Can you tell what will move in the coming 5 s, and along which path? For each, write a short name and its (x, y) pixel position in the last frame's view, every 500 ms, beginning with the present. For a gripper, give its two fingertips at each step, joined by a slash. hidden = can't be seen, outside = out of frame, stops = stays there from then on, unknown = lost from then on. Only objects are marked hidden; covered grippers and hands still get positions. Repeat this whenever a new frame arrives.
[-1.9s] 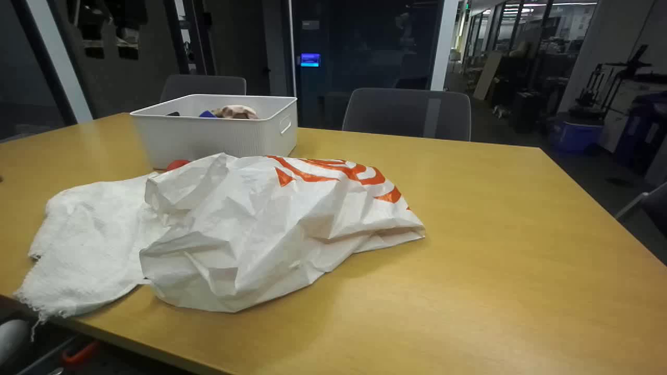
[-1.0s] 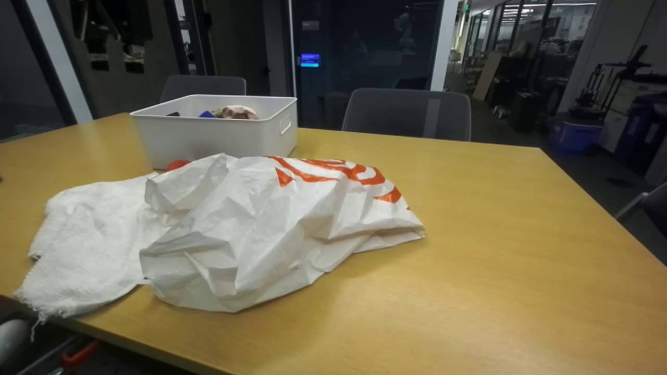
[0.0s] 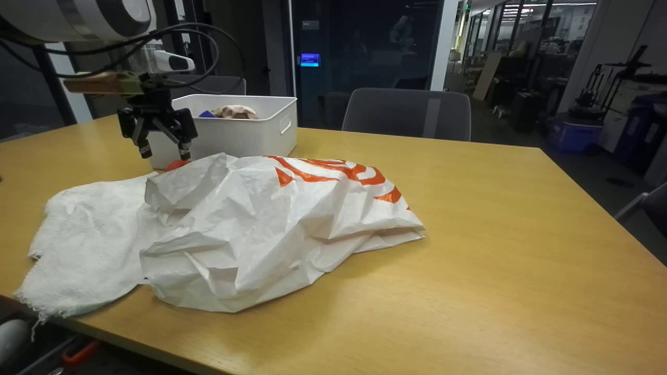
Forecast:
red plush radish with green leaves: (179, 172) (179, 172) (179, 172) (178, 172) (169, 166) (144, 142) (107, 118) (94, 156) (113, 208) (177, 231) (237, 210)
white plastic bag with orange print: (271, 225) (271, 225) (271, 225) (271, 225) (271, 225) (271, 225) (271, 225) (271, 225) (271, 225) (282, 223) (305, 206)
gripper: (187, 160)/(150, 159) (196, 167)/(160, 165) (204, 179)/(173, 178) (195, 182)/(183, 181) (168, 168)/(164, 167) (138, 133)/(132, 131) (94, 101)/(89, 99) (86, 135)/(84, 134) (113, 192)/(112, 190) (181, 222)/(177, 221) (232, 203)/(227, 203)

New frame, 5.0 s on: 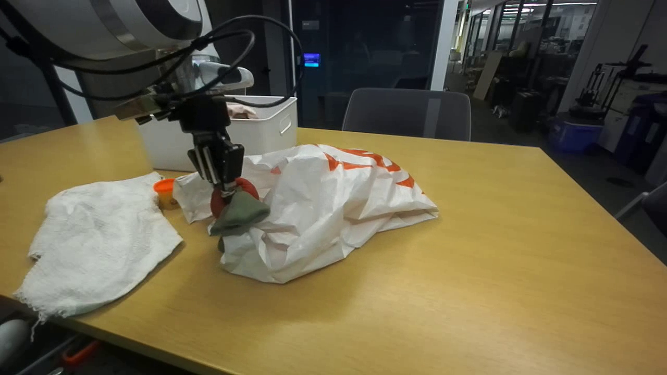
red plush radish with green leaves: (237, 210) (212, 198) (233, 187) (253, 180) (265, 175) hidden hidden hidden hidden hidden hidden
gripper: (232, 203)/(227, 203) (203, 192)/(199, 190) (231, 183)/(225, 182) (249, 175)/(244, 176) (279, 175)/(266, 179) (259, 182)/(233, 183) (177, 188)/(144, 182) (136, 182)/(95, 174) (155, 185)/(117, 178) (172, 187)/(135, 181) (185, 193)/(148, 188)

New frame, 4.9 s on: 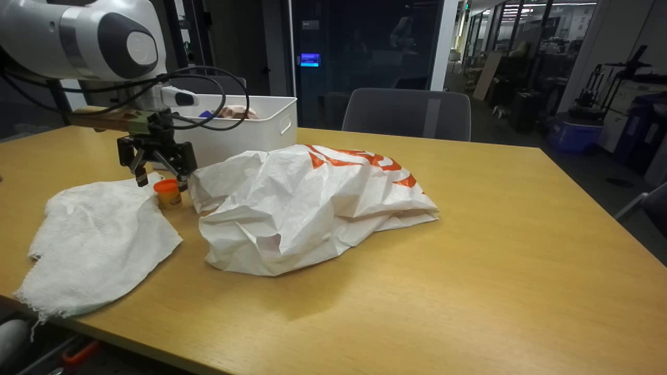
Play-Doh tub with orange lid: (169, 194) (169, 194) (158, 190) (147, 179) (172, 186) (202, 200) hidden hidden hidden hidden hidden
gripper: (183, 191)/(146, 187) (181, 196)/(156, 193) (174, 193)/(154, 190) (135, 173)/(114, 167) (176, 185)/(161, 184) (225, 200)/(209, 201) (268, 188)/(251, 194) (294, 188)/(277, 198) (316, 183)/(296, 202) (293, 184)/(264, 202) (219, 181)/(186, 182)

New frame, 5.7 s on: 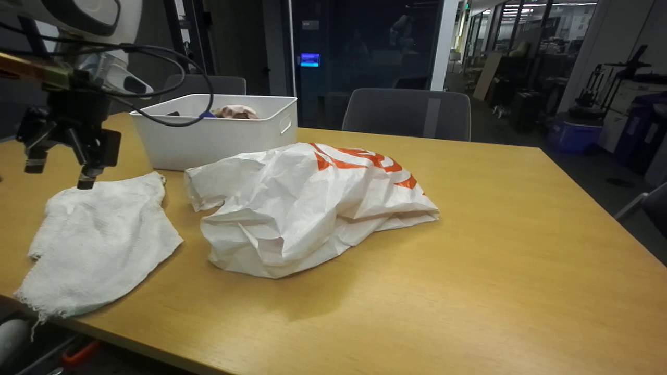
white towel: (98, 244) (98, 244) (98, 244) (98, 244) (98, 244) (97, 242) (92, 224) (100, 207) (101, 209) (93, 220) (86, 230)
gripper: (86, 189)/(38, 175) (59, 196)/outside (96, 192)/(41, 192) (113, 196)/(63, 204) (116, 194)/(79, 204) (109, 196)/(100, 198) (83, 169)/(78, 170) (114, 133)/(109, 133) (111, 122)/(105, 124) (65, 173)/(61, 173) (60, 217)/(51, 215)

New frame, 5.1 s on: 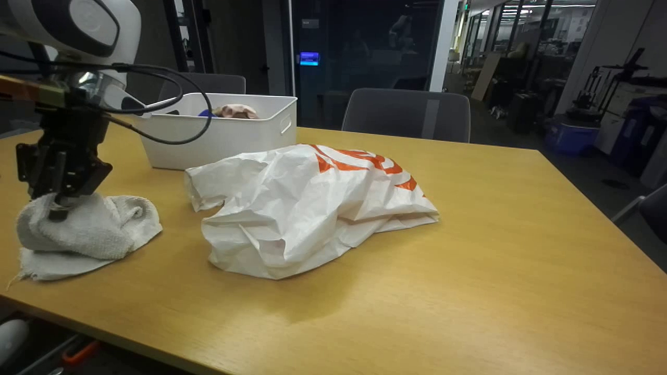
white towel: (84, 233) (81, 234) (80, 235) (80, 235) (79, 237) (65, 259) (56, 268) (83, 249) (129, 220) (164, 199) (169, 203)
gripper: (58, 219)/(40, 215) (71, 199)/(23, 185) (85, 203)/(30, 190) (81, 208)/(25, 196) (112, 220)/(58, 211) (96, 256)/(41, 245) (75, 273)/(39, 266) (92, 254)/(88, 254) (147, 221)/(144, 221) (174, 181)/(172, 182) (193, 198)/(191, 199)

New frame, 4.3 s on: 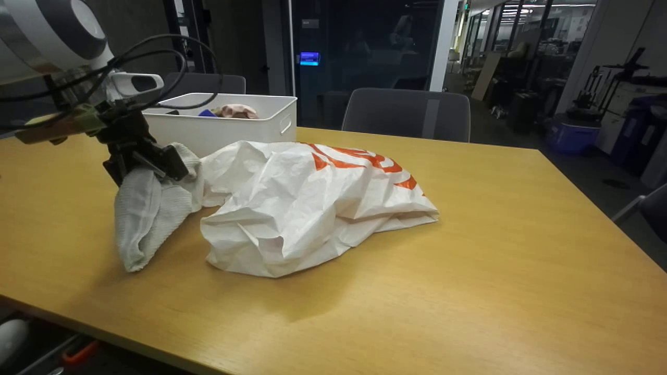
white towel: (153, 204) (174, 195) (164, 213) (151, 224) (163, 217) (193, 211) (223, 207) (226, 205) hidden hidden hidden
white plastic bag with orange print: (305, 203) (306, 204) (306, 204) (306, 204) (306, 204) (306, 204) (306, 204) (307, 204) (311, 202) (324, 200) (336, 199)
gripper: (166, 198)/(164, 198) (186, 191)/(184, 191) (191, 208)/(189, 208) (164, 226)/(163, 226) (182, 221)/(182, 220) (219, 209)/(218, 208) (254, 211)/(253, 211) (259, 203)/(259, 203) (288, 192)/(287, 192) (307, 197)/(305, 198) (313, 201)/(303, 205)

